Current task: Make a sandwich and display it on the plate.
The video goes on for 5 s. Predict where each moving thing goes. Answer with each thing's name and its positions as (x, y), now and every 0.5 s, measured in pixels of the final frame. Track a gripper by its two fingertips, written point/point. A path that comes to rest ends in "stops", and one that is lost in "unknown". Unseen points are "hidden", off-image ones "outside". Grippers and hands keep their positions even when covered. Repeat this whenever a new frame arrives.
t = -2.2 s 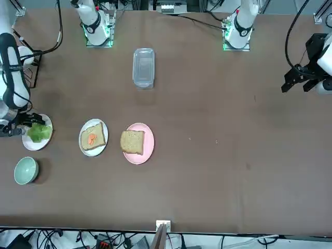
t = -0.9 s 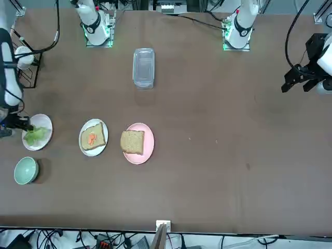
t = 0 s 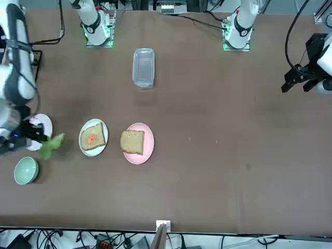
green lettuce leaf: (51, 146) (73, 144) (89, 143) (91, 141) (91, 139) (91, 138) (92, 137) (92, 135) (92, 135) (92, 135) hidden
left gripper: (48, 138)/(45, 140) (70, 136)/(68, 138) (87, 133)/(85, 136) (89, 132)/(87, 135) (90, 131)/(88, 134) (92, 131)/(90, 133) (94, 132)/(93, 135) (100, 137)/(99, 140) (113, 145)/(111, 148) (121, 144)/(119, 147) (123, 142)/(122, 145)

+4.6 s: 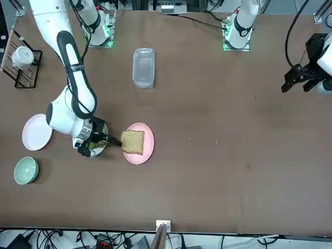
plain bread slice: (132, 142) (132, 142) (132, 142) (132, 142) (132, 142) (132, 142) (132, 143) (129, 144) (122, 141) (104, 133) (88, 128)
left gripper: (122, 143)/(121, 146) (124, 142)/(122, 145) (125, 141)/(124, 144) (126, 140)/(125, 143) (126, 140)/(125, 143) (125, 140)/(124, 143) (124, 141)/(123, 144) (122, 141)/(120, 144) (114, 138)/(113, 140) (95, 131)/(95, 133) (78, 128)/(78, 131)

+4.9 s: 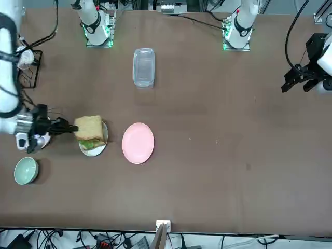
left gripper: (78, 128)/(78, 130) (78, 129)/(77, 131) (78, 130)/(77, 132) (78, 130)/(77, 132) (78, 130)/(78, 133) (79, 131)/(78, 134) (76, 132)/(75, 136) (65, 135)/(60, 140) (54, 137)/(45, 145) (46, 132)/(33, 139) (40, 118)/(23, 122)

